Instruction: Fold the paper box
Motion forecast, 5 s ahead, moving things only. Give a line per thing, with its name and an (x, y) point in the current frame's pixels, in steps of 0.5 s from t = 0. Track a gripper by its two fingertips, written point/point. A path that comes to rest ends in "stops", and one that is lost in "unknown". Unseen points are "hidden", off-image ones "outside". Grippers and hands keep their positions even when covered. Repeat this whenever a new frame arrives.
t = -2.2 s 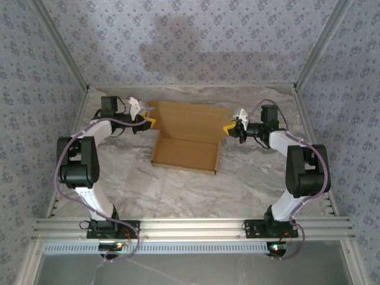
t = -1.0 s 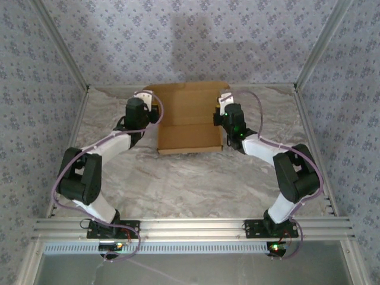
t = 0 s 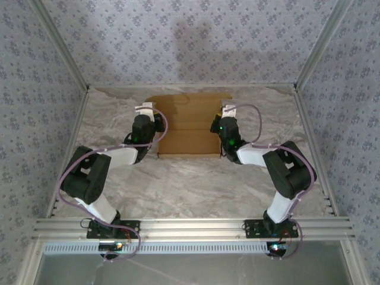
brown cardboard box: (189, 125) (188, 130) (187, 135) (185, 138) (184, 141) (186, 142) (190, 142) (191, 140) (193, 140) (194, 141) (195, 142)
robot's left gripper: (159, 113)/(159, 113) (158, 117)/(158, 117) (158, 123)/(158, 123) (154, 126)/(154, 126) (154, 128)/(154, 128) (157, 128)/(157, 128) (159, 128)/(159, 128) (160, 128)/(160, 128) (162, 128)/(162, 128) (164, 129)/(164, 129) (165, 130)/(165, 130)
robot's right gripper: (219, 115)/(219, 115) (218, 120)/(219, 120) (218, 123)/(218, 123) (214, 127)/(214, 127) (207, 134)/(214, 134) (207, 134)/(219, 134) (211, 139)/(224, 139) (230, 139)/(238, 140) (222, 119)/(227, 123) (204, 121)/(209, 131) (209, 114)/(211, 124)

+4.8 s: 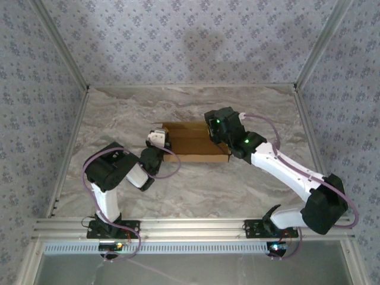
brown cardboard box: (195, 142) (195, 142) (195, 138) (199, 136) (201, 134) stops
robot's left gripper: (165, 129)/(165, 129) (165, 130)/(165, 130) (166, 140)/(172, 142) (168, 149)/(176, 152) (174, 150)/(180, 154) (143, 116)/(159, 115) (158, 132)/(171, 129) (162, 139)/(173, 137) (157, 131)/(170, 129) (160, 126)/(171, 124) (169, 130)/(177, 128)
robot's right gripper: (207, 116)/(209, 126) (208, 123)/(209, 127) (209, 131)/(209, 132) (213, 134)/(213, 134) (215, 133)/(215, 133) (216, 134)/(216, 135) (215, 139)/(215, 140) (216, 144)/(219, 152) (218, 136)/(228, 144) (233, 131)/(245, 136) (228, 134)/(235, 139)

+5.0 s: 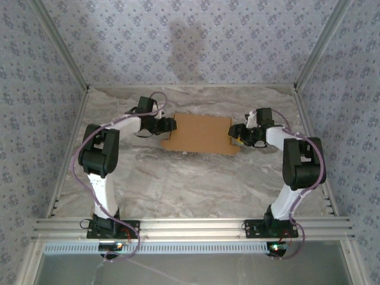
brown cardboard box: (201, 134) (201, 134) (198, 142) (195, 156) (195, 156) (195, 155) (195, 153) stops
robot's left gripper: (169, 130)/(177, 128) (172, 129)/(175, 128) (168, 138)/(171, 137) (152, 152)/(162, 147) (167, 126)/(176, 126) (180, 138)/(188, 139) (178, 134)/(187, 136) (153, 150)/(161, 149) (158, 147)/(163, 146) stops
robot's right gripper: (228, 134)/(235, 139) (228, 135)/(230, 136) (223, 142)/(228, 145) (233, 143)/(245, 148) (223, 166)/(232, 171) (217, 175)/(226, 179) (222, 170)/(233, 173) (228, 147)/(238, 151) (225, 146)/(233, 150) stops

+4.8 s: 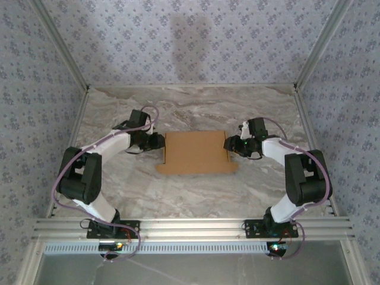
brown cardboard box: (196, 152) (197, 152) (196, 153) (194, 153) (193, 151) (194, 148) (192, 144) (192, 139) (189, 140) (185, 143) (185, 150)
robot's left gripper: (160, 146)/(164, 145) (161, 148)/(165, 147) (161, 148)/(163, 147) (160, 147)/(161, 147) (154, 147)/(160, 146) (169, 137)/(178, 151) (184, 151)/(183, 171) (185, 143)/(185, 153) (184, 144)/(183, 152) (178, 144)/(178, 152) (183, 148)/(183, 161)
robot's right gripper: (224, 147)/(231, 150) (224, 145)/(233, 149) (225, 141)/(235, 148) (218, 142)/(226, 150) (217, 143)/(221, 150) (219, 142)/(222, 149) (220, 139)/(222, 147) (220, 137)/(221, 145) (220, 136)/(222, 146) (227, 137)/(231, 154) (243, 124)/(261, 134)

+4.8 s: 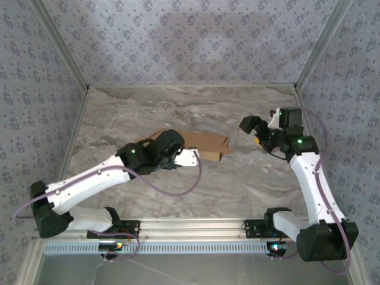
brown cardboard box: (184, 146) (186, 156) (187, 164) (189, 164) (190, 164) (189, 164) (188, 163) (190, 163) (190, 164) (189, 166) (188, 166)
robot's left gripper: (180, 143)/(180, 155) (183, 161)/(182, 173) (185, 159)/(185, 170) (186, 155)/(187, 167) (188, 156)/(188, 168) (186, 151)/(187, 169) (164, 134)/(169, 150) (146, 153)/(150, 164) (150, 146)/(153, 155) (147, 143)/(149, 158) (145, 143)/(146, 153)
robot's right gripper: (240, 126)/(254, 139) (241, 130)/(252, 137) (233, 137)/(237, 145) (230, 147)/(241, 144) (229, 156)/(233, 150) (230, 154)/(231, 153) (229, 152)/(229, 151) (230, 152)/(231, 151) (232, 158)/(232, 157) stops

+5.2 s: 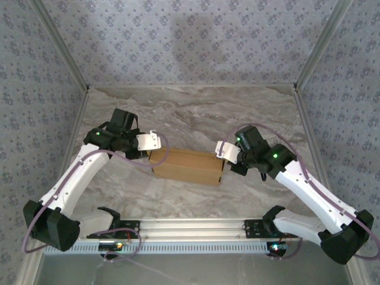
brown cardboard box: (188, 166) (187, 163) (190, 155) (194, 145) (194, 144) (193, 146) (192, 147) (192, 147) (192, 148) (192, 149) (192, 151)
robot's left gripper: (146, 142)/(147, 151) (148, 146)/(148, 146) (150, 142)/(150, 142) (155, 136)/(155, 136) (158, 131)/(158, 131) (157, 133)/(157, 133) (158, 133)/(158, 133) (158, 132)/(158, 132) (156, 134)/(156, 134) (156, 135)/(156, 135) (158, 136)/(158, 136)
robot's right gripper: (229, 160)/(229, 159) (228, 157)/(228, 157) (230, 140)/(230, 140) (232, 134)/(233, 134) (231, 133)/(231, 133) (227, 134)/(227, 134) (227, 134)/(228, 134) (227, 135)/(227, 135) (227, 136)/(228, 136) (228, 138)/(228, 138) (229, 138)/(229, 138)

